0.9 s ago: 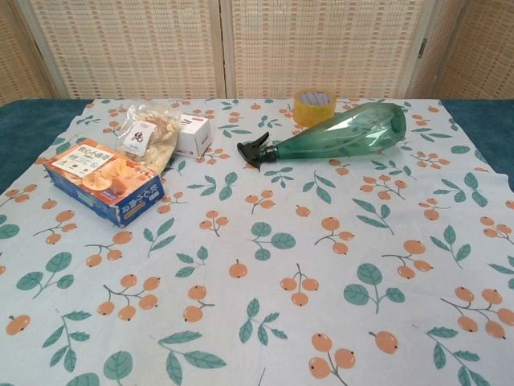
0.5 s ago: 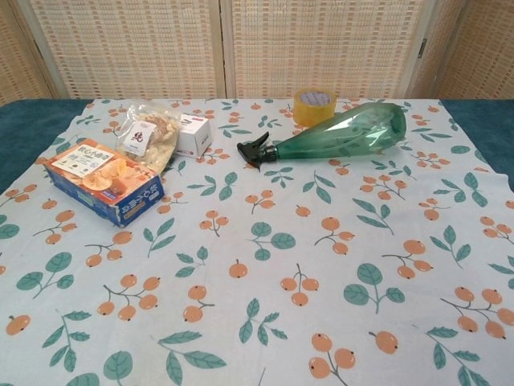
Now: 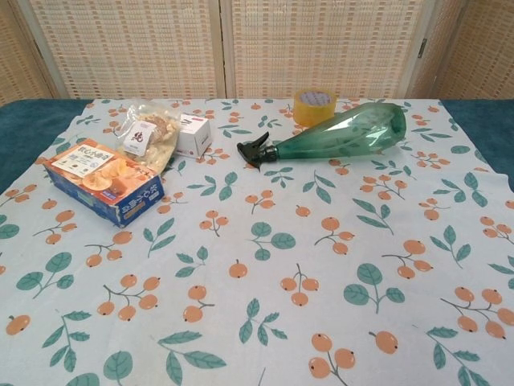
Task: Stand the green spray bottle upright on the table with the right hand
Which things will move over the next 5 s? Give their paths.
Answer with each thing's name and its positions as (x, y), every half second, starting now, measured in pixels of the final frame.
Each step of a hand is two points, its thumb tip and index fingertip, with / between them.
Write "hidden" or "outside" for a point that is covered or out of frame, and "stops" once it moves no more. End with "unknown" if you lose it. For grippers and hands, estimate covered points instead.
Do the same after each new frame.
green spray bottle: (332, 136) (332, 136) (332, 136) (332, 137) (337, 142) (345, 149) (337, 137) (322, 121) (306, 95) (340, 94) (332, 94)
right robot hand: outside (406, 95)/(369, 27) (353, 132)/(315, 78) (324, 159)/(290, 116) (328, 171)/(305, 136) (324, 167)/(319, 139) (309, 150)/(308, 120) (289, 122)/(297, 91) (285, 83)/(303, 52) (312, 61)/(336, 40) (316, 62)/(342, 43)

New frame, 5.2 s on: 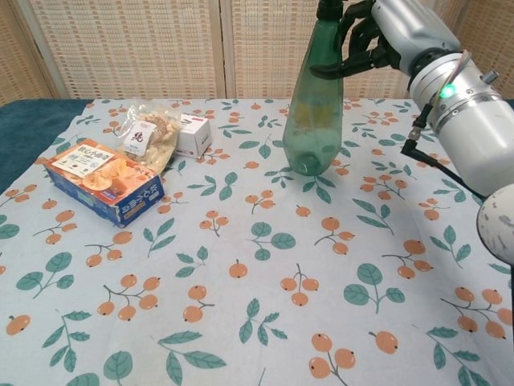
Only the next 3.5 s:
green spray bottle: (317, 94) (328, 108) stops
right robot hand: (311, 69)/(337, 47) (320, 85)/(346, 64) (323, 88)/(349, 68) (332, 92)/(358, 70) (333, 91)/(359, 69) (337, 90)/(357, 67) (343, 96)/(360, 60) (364, 116)/(373, 56)

